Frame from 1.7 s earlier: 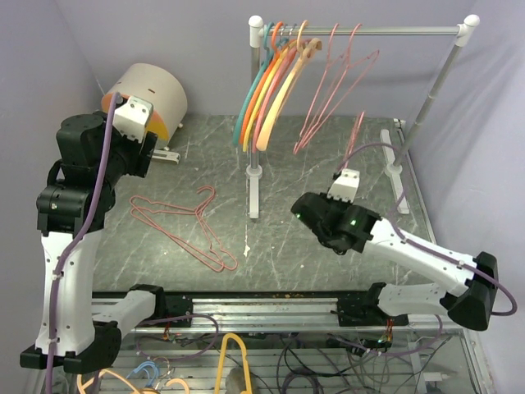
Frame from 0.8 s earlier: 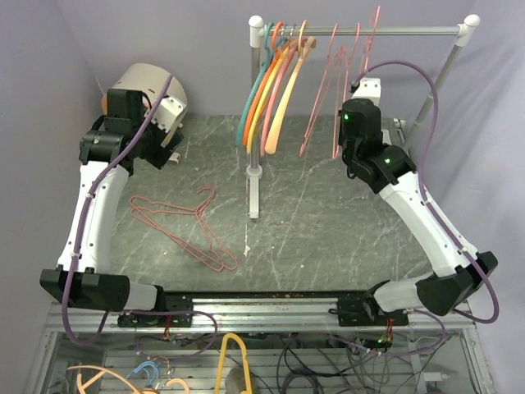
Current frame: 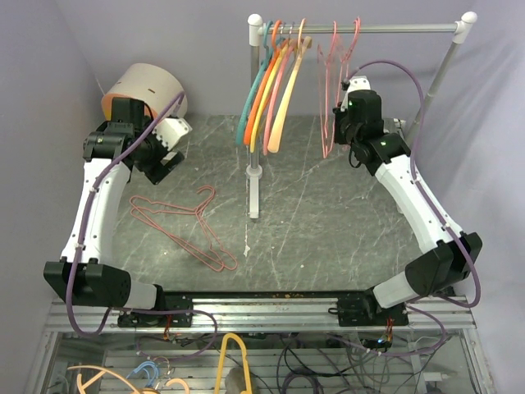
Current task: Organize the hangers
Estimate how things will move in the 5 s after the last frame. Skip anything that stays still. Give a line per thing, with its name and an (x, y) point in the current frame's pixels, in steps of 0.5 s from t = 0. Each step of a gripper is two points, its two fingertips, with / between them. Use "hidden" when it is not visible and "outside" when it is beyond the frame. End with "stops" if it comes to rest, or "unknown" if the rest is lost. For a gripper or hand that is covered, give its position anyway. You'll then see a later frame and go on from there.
pink wire hanger: (345, 84) (336, 86) (333, 84) (334, 81) (330, 81) (327, 78) (327, 88) (325, 87) stops
pink wire hanger: (188, 223) (188, 223) (188, 223) (188, 223) (189, 224) (193, 227) (195, 231) stops
pink wire hanger: (336, 85) (323, 86) (321, 84) (326, 81) (322, 81) (323, 78) (319, 86) stops
robot's left gripper: (144, 150)/(164, 173) (150, 157)/(168, 182) (169, 188)/(177, 212) (181, 198)/(183, 213) (182, 209)/(182, 211) (182, 209)/(182, 209) (187, 213)/(187, 213) stops
robot's right gripper: (339, 127)/(340, 127) (323, 128)/(325, 128) (316, 135)/(348, 132) (322, 156)/(354, 154) (321, 158)/(352, 156) (290, 219)/(312, 214) (256, 242)/(269, 228) (239, 260)/(244, 243) (240, 243)/(257, 229) (259, 225)/(276, 219) (239, 261)/(240, 246)

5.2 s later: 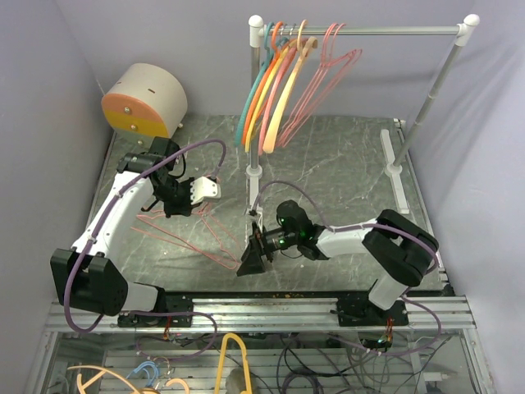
pink wire hanger: (196, 232) (197, 232) (198, 232) (198, 232) (206, 229) (258, 212) (305, 187) (345, 144) (354, 89) (345, 69) (336, 81)
robot's left gripper: (191, 215)/(191, 215) (192, 215)/(192, 215) (195, 216)/(195, 216) (196, 215)/(196, 215) (201, 211)/(201, 212) (174, 146)/(196, 173) (153, 159)/(179, 174) (149, 167)/(175, 180) (150, 175)/(175, 187) (155, 184)/(178, 199) (167, 199)/(182, 216)
robot's right gripper: (237, 273)/(240, 259) (241, 260)/(246, 238) (241, 264)/(250, 245) (237, 275)/(238, 265) (235, 271)/(235, 270) (264, 262)/(264, 261) (301, 243)/(302, 243) (361, 192)/(363, 192) (349, 135)/(351, 135) (335, 119)/(337, 119) (327, 130)/(330, 129)

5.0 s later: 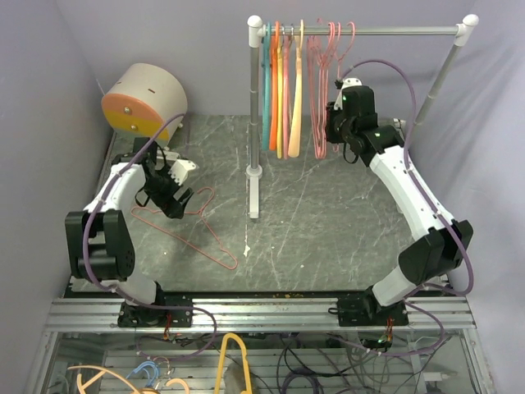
pink wire hanger: (188, 227) (188, 227) (188, 226) (189, 225) (190, 237) (197, 231) (201, 235) (200, 234) (202, 232) (206, 242) (213, 250)
robot's left gripper: (169, 200)/(183, 217) (196, 207)/(202, 224) (196, 207)/(199, 216) (198, 214)/(198, 214) (196, 222)/(196, 222) (198, 213)/(198, 213) (194, 215)/(198, 230) (198, 218)/(201, 229) (200, 221)/(200, 221) (198, 229)/(198, 229) (198, 223)/(198, 223)
robot's right gripper: (326, 130)/(332, 130) (329, 154)/(361, 156) (326, 175)/(356, 178) (305, 218)/(330, 219) (267, 244)/(284, 236) (241, 253)/(252, 240) (234, 245)/(244, 231) (239, 250)/(248, 236) (234, 250)/(243, 235) (226, 249)/(234, 232) (236, 267)/(237, 267)

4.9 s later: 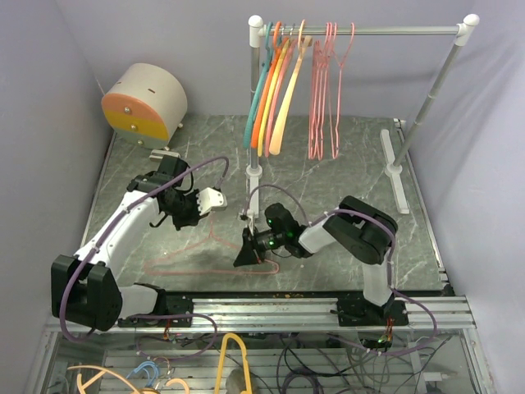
pink wire hanger: (211, 250) (239, 246) (293, 227) (331, 215) (354, 198) (358, 158) (365, 131) (374, 109) (371, 96) (359, 91) (351, 87)
robot's left gripper: (197, 224)/(197, 224) (197, 181)/(197, 182) (170, 180)/(171, 181) (164, 181)/(165, 182) (165, 187)/(166, 188) (166, 198)/(166, 199) (167, 201)/(168, 202) (157, 189)/(177, 213) (150, 179)/(175, 201) (121, 164)/(154, 175) (117, 168)/(151, 173)
robot's right gripper: (234, 265)/(234, 264) (251, 257)/(251, 256) (302, 244)/(303, 244) (327, 232)/(328, 232) (344, 208)/(346, 209) (352, 172)/(353, 172) (358, 144)/(359, 145) (366, 128)/(368, 129) (365, 101)/(367, 101) (353, 97)/(354, 97) (326, 103)/(352, 102)

